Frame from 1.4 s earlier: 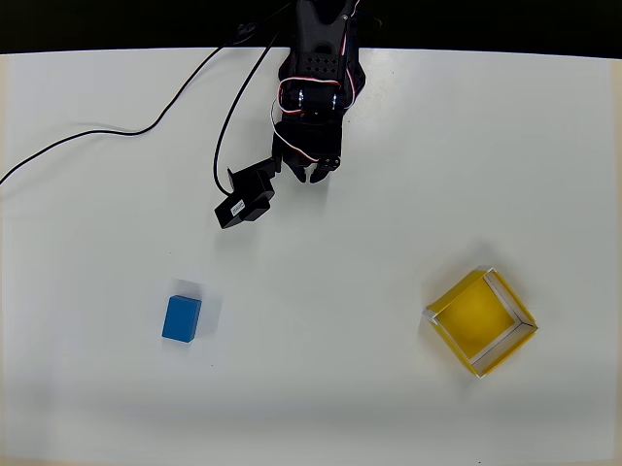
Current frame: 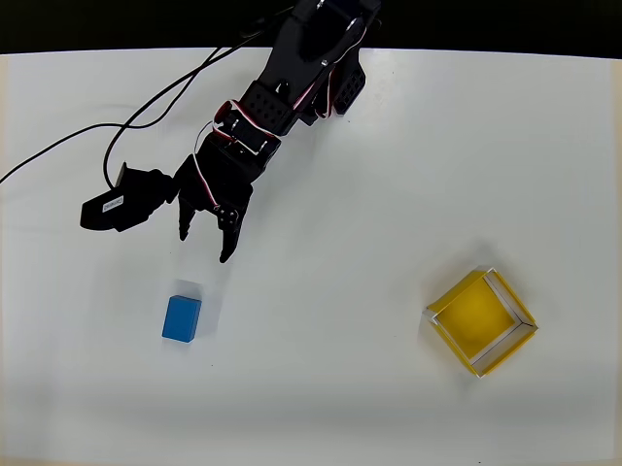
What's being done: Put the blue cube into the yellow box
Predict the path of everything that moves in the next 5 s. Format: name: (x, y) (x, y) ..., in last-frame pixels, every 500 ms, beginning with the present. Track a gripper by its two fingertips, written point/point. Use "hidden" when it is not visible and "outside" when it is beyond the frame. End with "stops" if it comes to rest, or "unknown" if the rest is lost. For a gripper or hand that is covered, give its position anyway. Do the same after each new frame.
blue cube: (182, 318) (182, 318) (182, 318) (182, 318) (182, 318) (182, 318) (176, 317) (176, 322) (237, 339) (370, 321) (466, 302)
gripper: (182, 243)/(214, 263) (148, 274)/(194, 309) (135, 293)/(181, 329) (141, 312)/(187, 346) (154, 316)/(200, 347) (156, 315)/(194, 340) (160, 312)/(190, 329) (161, 313)/(183, 325) (210, 345)/(238, 354) (354, 345)/(388, 340) (466, 310)/(493, 293)

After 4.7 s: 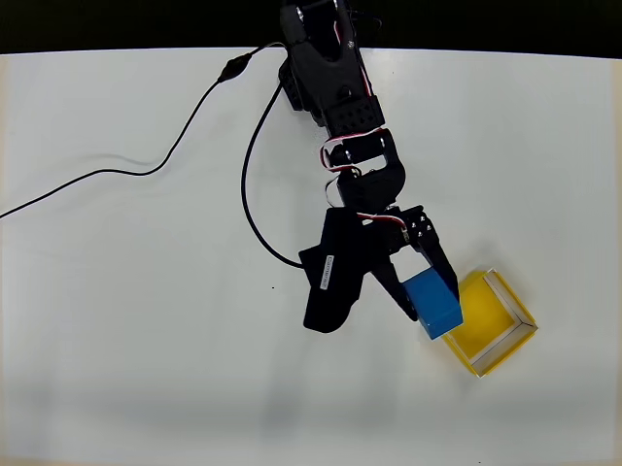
blue cube: (432, 303) (489, 302) (494, 324) (484, 325) (491, 318) (498, 311) stops
gripper: (417, 323)/(449, 311) (480, 322)/(507, 306) (484, 340)/(510, 326) (473, 338)/(498, 325) (478, 330)/(503, 317) (476, 333)/(506, 314) (401, 354)/(415, 349) (317, 275)/(319, 275) (300, 228)/(300, 228) (305, 180)/(305, 180) (306, 180)/(306, 180)

